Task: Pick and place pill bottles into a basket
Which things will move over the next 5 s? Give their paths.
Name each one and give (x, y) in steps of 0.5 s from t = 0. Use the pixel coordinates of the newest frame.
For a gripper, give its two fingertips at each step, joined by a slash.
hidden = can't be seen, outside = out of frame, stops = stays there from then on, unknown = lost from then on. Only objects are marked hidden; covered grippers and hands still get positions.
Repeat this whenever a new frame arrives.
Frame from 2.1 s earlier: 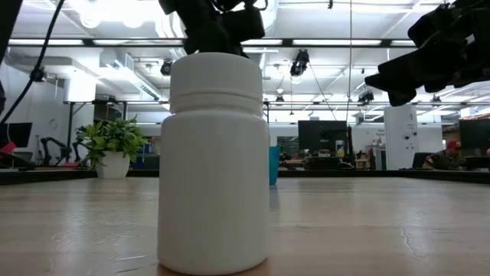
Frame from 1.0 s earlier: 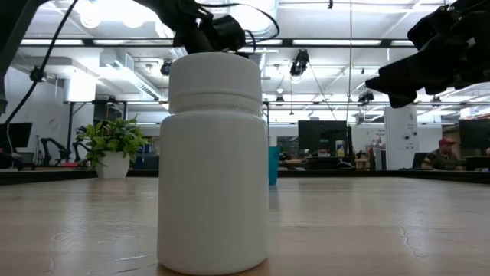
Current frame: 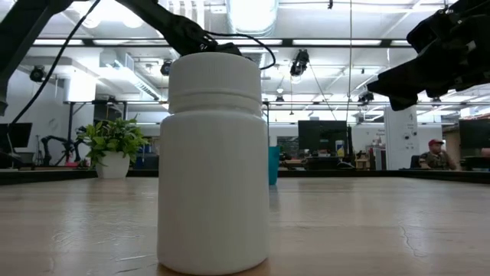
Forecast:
robot's left gripper: (235, 137)/(234, 138) (235, 152)/(234, 153) (235, 151)/(234, 152) (234, 152)/(232, 152) (237, 150)/(235, 150) (238, 140)/(236, 140) (237, 107)/(234, 106) (230, 59)/(218, 50) (196, 63)/(186, 55) (159, 65)/(150, 60) (139, 69)/(138, 69)
robot's right gripper: (377, 80)/(368, 87) (377, 82)/(369, 89) (377, 84)/(369, 91) (377, 84)/(369, 90) (377, 84)/(370, 90) (377, 84)/(370, 91) (377, 85)/(370, 91) (376, 83)/(369, 89) (374, 78)/(367, 84) (366, 76)/(361, 83) (333, 71)/(330, 75)

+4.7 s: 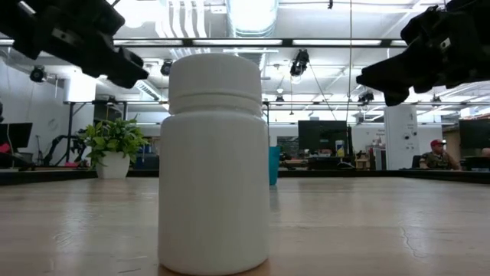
robot's left gripper: (145, 70)/(143, 69) (136, 74)/(135, 74) (129, 81)/(128, 80) (125, 80)/(124, 80) (123, 85)/(122, 85) (124, 84)/(124, 84) (119, 75)/(119, 75) (114, 75)/(114, 75) (113, 78)/(113, 78) stops
robot's right gripper: (360, 75)/(355, 81) (313, 62)/(310, 67) (278, 58)/(274, 68) (255, 54)/(253, 67) (235, 66)/(234, 76) (249, 65)/(244, 80) (249, 71)/(244, 85) (252, 106)/(246, 116) (249, 100)/(245, 112) (250, 99)/(245, 114) (256, 94)/(246, 111)

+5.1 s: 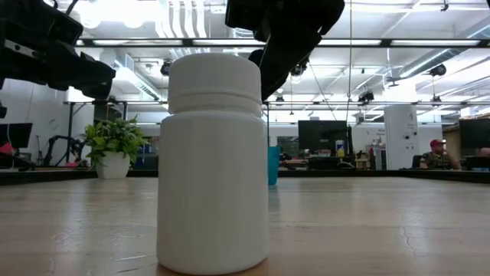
robot's right gripper: (256, 94)/(246, 111) (252, 110)/(245, 123) (251, 130)/(243, 140) (244, 134)/(236, 144) (244, 136)/(237, 146) (246, 135)/(237, 147) (242, 136)/(234, 147) (240, 139)/(236, 145) (237, 135)/(233, 140) (234, 103)/(231, 107) (238, 69)/(238, 73)

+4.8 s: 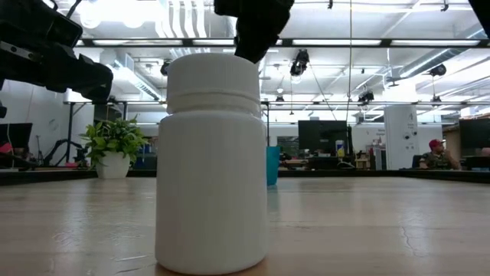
teal basket: (245, 166) (245, 166) (245, 166) (245, 166) (246, 166) (247, 166) (252, 166) (253, 166) (253, 166) (260, 166) (260, 166)
white pill bottle: hidden hidden hidden hidden (266, 140) (265, 143) (266, 151) (266, 151) hidden hidden hidden
robot's right gripper: (231, 76)/(231, 80) (244, 85)/(245, 87) (250, 114)/(252, 116) (255, 132)/(256, 133) (260, 141)/(261, 143) (259, 139)/(260, 142) (264, 147)/(265, 150) (263, 146)/(264, 149) (260, 156)/(261, 158) (261, 156)/(262, 161) (259, 153)/(260, 158)

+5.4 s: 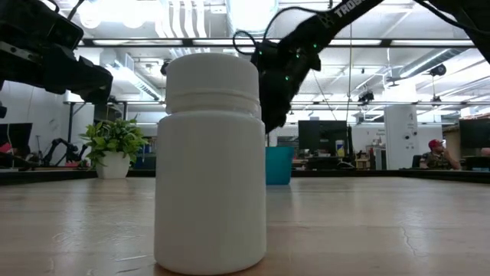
robot's left gripper: (109, 84)/(109, 84) (109, 85)/(109, 85) (109, 85)/(109, 85) (109, 85)/(109, 85) (110, 81)/(110, 81) (111, 80)/(111, 80) (104, 60)/(104, 60) (110, 57)/(110, 57) (114, 60)/(114, 60) (126, 29)/(126, 29) outside
robot's right gripper: (252, 132)/(253, 139) (256, 74)/(253, 82) (270, 62)/(266, 69) (270, 60)/(264, 73) (268, 44)/(259, 60) (266, 61)/(265, 62) (316, 68)/(316, 68) (343, 88)/(343, 88) (359, 71)/(359, 71) (360, 83)/(360, 83) (361, 88)/(361, 88)

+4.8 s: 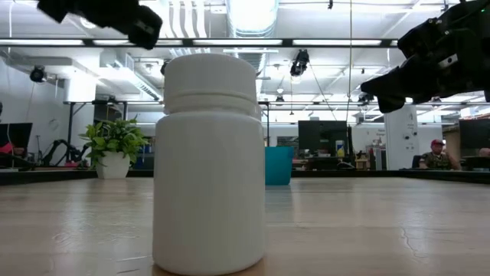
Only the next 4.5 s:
robot's left gripper: (143, 6)/(142, 5) (185, 1)/outside (213, 43)/(186, 23) (233, 83)/(205, 69) (243, 81)/(208, 69) (254, 101)/(222, 96) (263, 119)/(231, 117) (262, 119)/(231, 117) (261, 128)/(232, 127) (264, 134)/(236, 134)

